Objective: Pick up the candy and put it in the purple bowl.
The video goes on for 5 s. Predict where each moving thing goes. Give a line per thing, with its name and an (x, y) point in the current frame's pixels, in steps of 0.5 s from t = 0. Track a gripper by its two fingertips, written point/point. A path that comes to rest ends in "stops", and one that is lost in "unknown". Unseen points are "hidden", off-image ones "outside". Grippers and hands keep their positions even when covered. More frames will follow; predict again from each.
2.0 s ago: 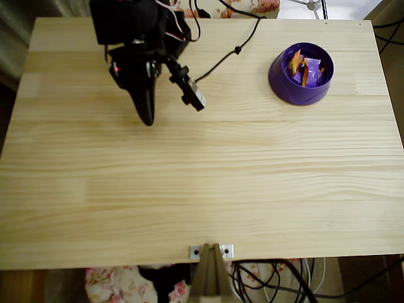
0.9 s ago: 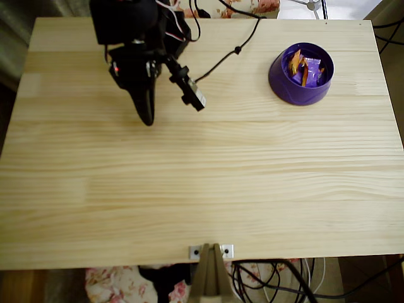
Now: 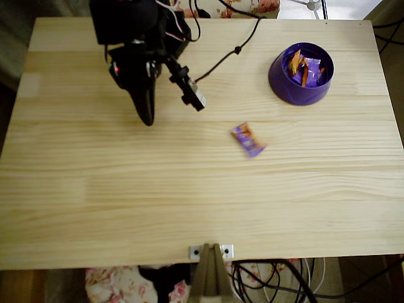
purple and orange wrapped candy: (249, 140) (235, 145) stops
gripper: (151, 125)/(151, 125) (151, 125)/(151, 125) (151, 125)/(151, 125) (151, 125)/(151, 125) (156, 122)/(156, 122) (190, 103)/(190, 103) (227, 103)/(227, 103) (220, 124)/(220, 124) (228, 117)/(229, 117) (232, 126)/(248, 132) (233, 135)/(250, 141)

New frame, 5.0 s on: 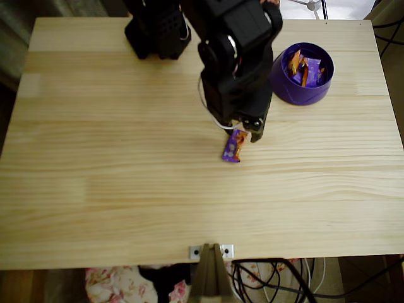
purple and orange wrapped candy: (235, 145) (235, 145) (235, 145) (234, 146) (233, 144) (231, 143) (228, 135) (240, 125) (283, 92) (316, 49) (337, 25)
gripper: (233, 135)/(250, 141) (225, 141)/(245, 148) (228, 142)/(248, 149) (230, 143)/(246, 149) (230, 145)/(243, 150) (230, 145)/(236, 148) (223, 138)/(226, 139) (232, 134)/(235, 135) (286, 96)/(289, 97) (318, 52)/(322, 51) (337, 30)/(341, 29)

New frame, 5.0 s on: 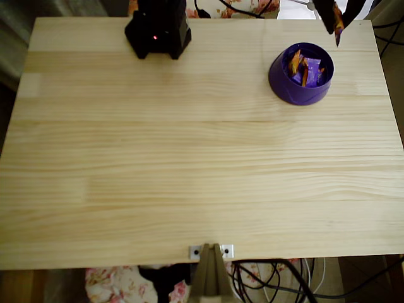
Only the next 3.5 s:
purple and orange wrapped candy: (338, 24) (326, 38) (315, 53) (308, 62) stops
gripper: (336, 31)/(339, 30) (318, 48)/(330, 45) (306, 67)/(306, 67) (203, 125)/(203, 125) (139, 126)/(139, 126) (147, 120)/(147, 120) (145, 122)/(145, 123) (144, 121)/(144, 121)

